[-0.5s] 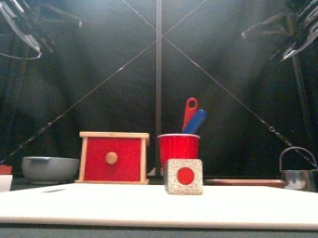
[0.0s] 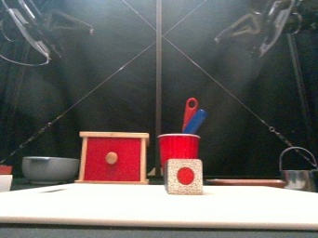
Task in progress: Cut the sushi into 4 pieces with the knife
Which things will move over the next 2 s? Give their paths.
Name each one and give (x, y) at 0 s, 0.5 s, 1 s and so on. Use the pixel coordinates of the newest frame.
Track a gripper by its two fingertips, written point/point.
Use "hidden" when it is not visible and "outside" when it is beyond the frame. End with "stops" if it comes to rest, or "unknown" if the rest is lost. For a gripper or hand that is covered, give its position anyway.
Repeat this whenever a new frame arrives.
robot's left gripper: (86, 32)/(86, 32) (91, 38)/(91, 38) (90, 39)/(90, 39) (90, 41)/(90, 41) (90, 42)/(90, 42)
robot's right gripper: (213, 43)/(212, 44) (187, 60)/(188, 76) (183, 94)/(184, 102) (186, 111)/(187, 114) (185, 116)/(185, 118)

